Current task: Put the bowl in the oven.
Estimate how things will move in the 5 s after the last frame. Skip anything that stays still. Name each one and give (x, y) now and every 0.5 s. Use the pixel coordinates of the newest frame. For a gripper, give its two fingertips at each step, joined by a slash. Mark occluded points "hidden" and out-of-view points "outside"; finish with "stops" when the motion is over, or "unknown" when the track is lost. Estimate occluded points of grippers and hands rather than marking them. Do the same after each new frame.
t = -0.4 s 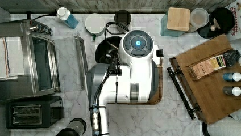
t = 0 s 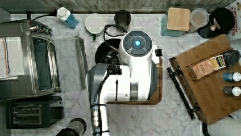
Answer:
black bowl: (110, 54) (101, 55) (92, 57) (82, 59) (66, 62) hidden hidden hidden hidden hidden hidden
gripper: (129, 67)/(126, 65) (128, 60)/(125, 59) (115, 59)/(112, 59) (100, 55)/(97, 56) (84, 54)/(81, 55) (70, 53)/(67, 54) (61, 59)/(58, 60) (53, 60)/(50, 61) (48, 58)/(45, 59) (49, 60)/(46, 61) (49, 63)/(40, 63)

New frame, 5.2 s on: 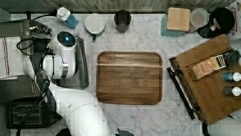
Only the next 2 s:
gripper: (53, 64)/(39, 63) (60, 69)/(44, 67) (67, 68)/(51, 66) (76, 60)/(61, 57) (78, 59)/(63, 55)

